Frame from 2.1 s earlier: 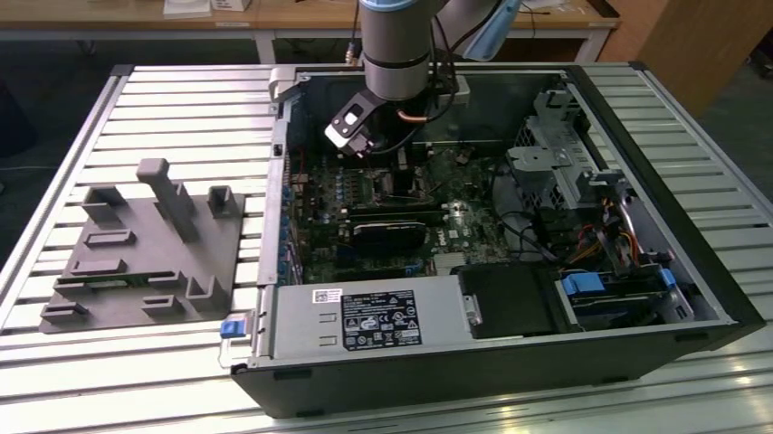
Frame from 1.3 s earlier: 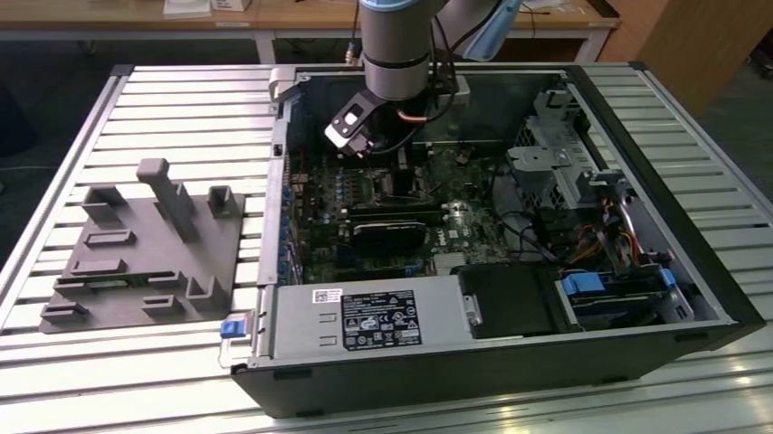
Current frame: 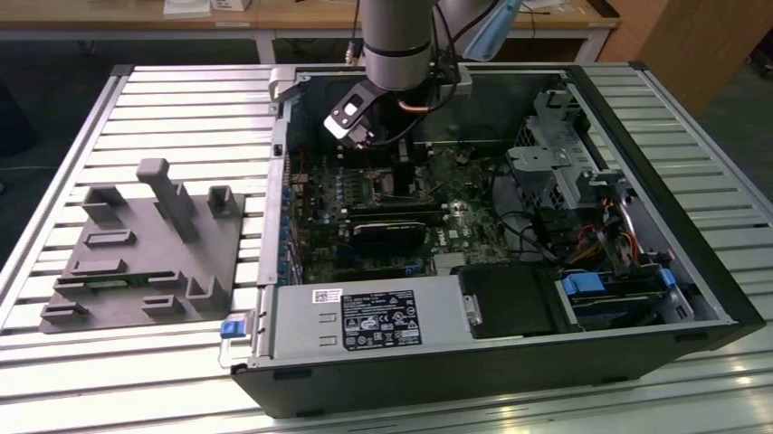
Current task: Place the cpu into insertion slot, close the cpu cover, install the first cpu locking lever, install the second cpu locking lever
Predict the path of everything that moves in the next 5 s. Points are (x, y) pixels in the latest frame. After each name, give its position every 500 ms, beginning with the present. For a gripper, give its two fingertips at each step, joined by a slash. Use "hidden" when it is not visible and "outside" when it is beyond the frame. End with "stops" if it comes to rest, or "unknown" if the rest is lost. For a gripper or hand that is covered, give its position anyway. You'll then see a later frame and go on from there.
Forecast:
gripper: (402, 199)/(398, 174) (402, 198)/(398, 174) (402, 196)/(399, 178) (401, 192)/(399, 183) (400, 187)/(400, 187) stops

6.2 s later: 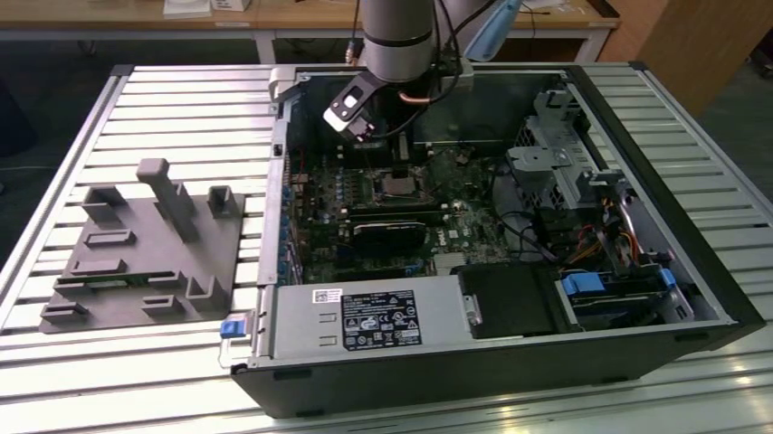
gripper: (401, 183)/(401, 183) (402, 177)/(402, 176) (402, 171)/(402, 171) (403, 170)/(403, 169) (403, 170)/(403, 169) (403, 170)/(403, 169) (403, 168)/(403, 167) (403, 166)/(403, 165) (403, 166)/(403, 165) stops

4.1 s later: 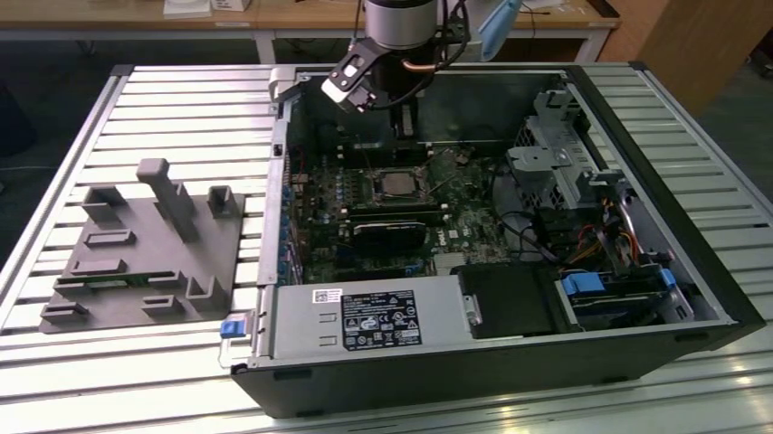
gripper: (404, 166)/(404, 165) (405, 165)/(405, 165) (411, 165)/(411, 165) (416, 165)/(416, 164) (421, 164)/(421, 164) (426, 164)/(426, 164) (431, 164)/(430, 164) (435, 164)/(435, 163) (440, 163)/(440, 163) (445, 163)/(445, 163) (452, 163)/(452, 162)

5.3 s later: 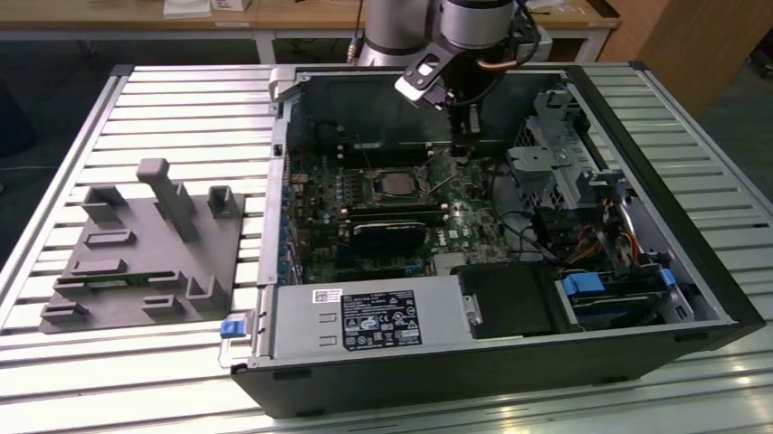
gripper: (457, 162)/(457, 162) (465, 162)/(465, 161) (467, 164)/(466, 163) (465, 168)/(465, 167) (463, 171)/(463, 171) (463, 171)/(463, 171) (462, 171)/(462, 171) (459, 172)/(459, 171) (455, 172)/(455, 172) (449, 172)/(449, 172) (444, 173)/(444, 172)

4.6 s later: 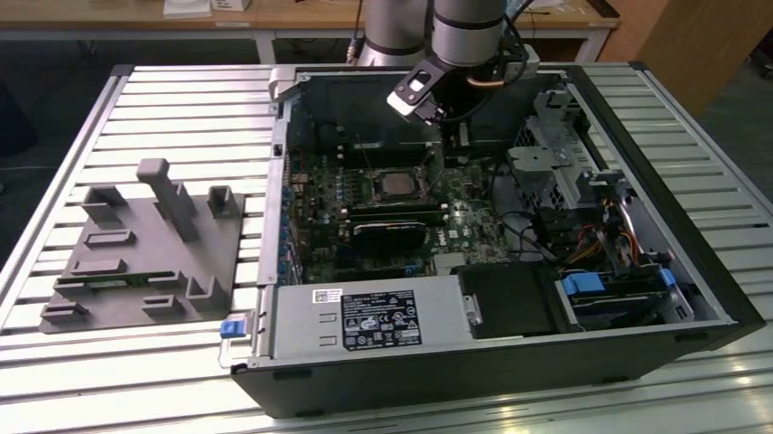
metal CPU socket cover: (431, 168) (428, 167) (424, 166) (420, 166) (416, 167) (410, 169) (406, 172) stops
gripper: (448, 172)/(448, 172) (443, 173)/(443, 172) (438, 173)/(438, 173) (432, 173)/(432, 173) (425, 174)/(425, 173) (418, 174)/(418, 174) (414, 175)/(414, 175) stops

